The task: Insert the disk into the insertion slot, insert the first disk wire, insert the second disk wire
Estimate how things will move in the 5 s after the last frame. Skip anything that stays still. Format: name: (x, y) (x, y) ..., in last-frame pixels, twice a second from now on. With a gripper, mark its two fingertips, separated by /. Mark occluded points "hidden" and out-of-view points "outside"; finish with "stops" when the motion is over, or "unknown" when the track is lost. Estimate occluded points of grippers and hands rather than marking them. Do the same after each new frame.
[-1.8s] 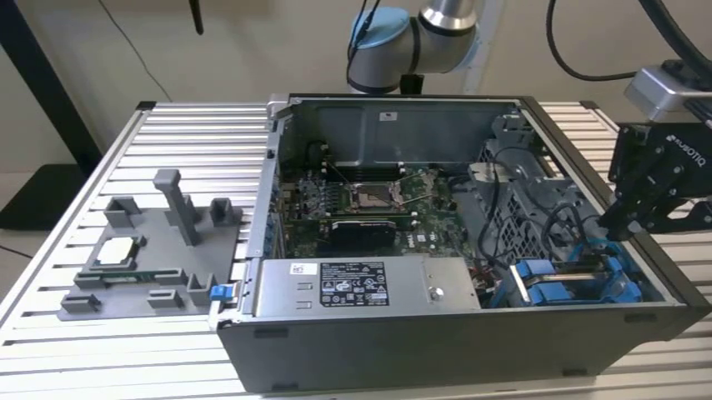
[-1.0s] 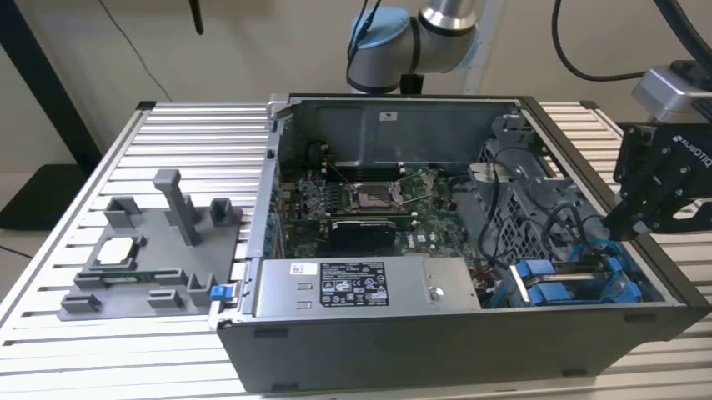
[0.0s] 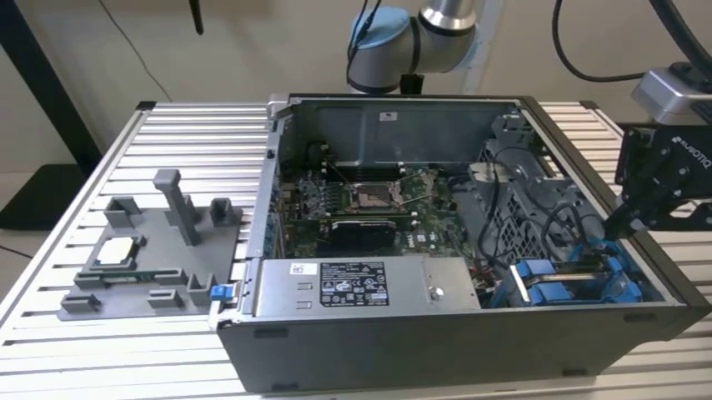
gripper: (616, 231)/(616, 231) (615, 230)/(615, 230) (616, 228)/(616, 228) (618, 223)/(618, 223) (612, 219)/(612, 219) (605, 215)/(605, 215) (590, 215)/(590, 215) (573, 216)/(573, 216) (565, 221)/(565, 221) (567, 229)/(567, 229) (568, 235)/(568, 235)

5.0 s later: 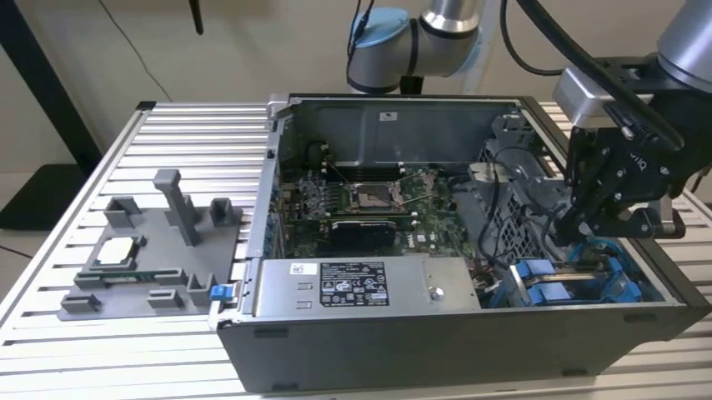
gripper: (568, 235)/(568, 235) (568, 235)/(568, 235) (567, 238)/(567, 238) (565, 238)/(565, 238) (566, 240)/(566, 240) (569, 243)/(569, 243) (574, 247)/(574, 247) (576, 250)/(576, 250) stops

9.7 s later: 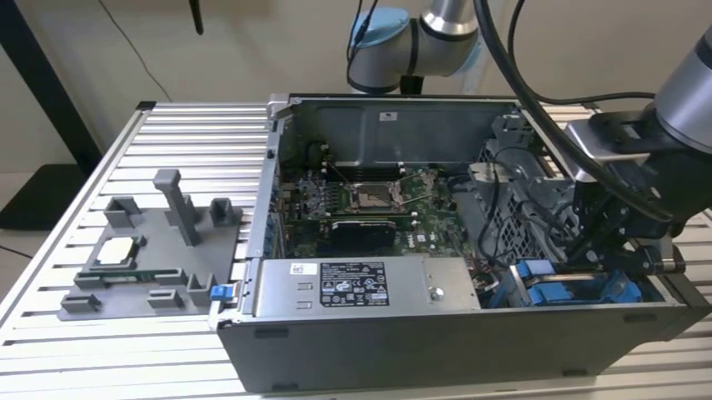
gripper: (577, 259)/(577, 259) (578, 257)/(578, 257) (579, 257)/(579, 257) (579, 257)/(579, 257) (578, 256)/(578, 256) (577, 256)/(577, 256) (577, 258)/(577, 258) (575, 260)/(575, 260) (569, 213)/(606, 284) (577, 200)/(618, 272) (582, 192)/(624, 264)

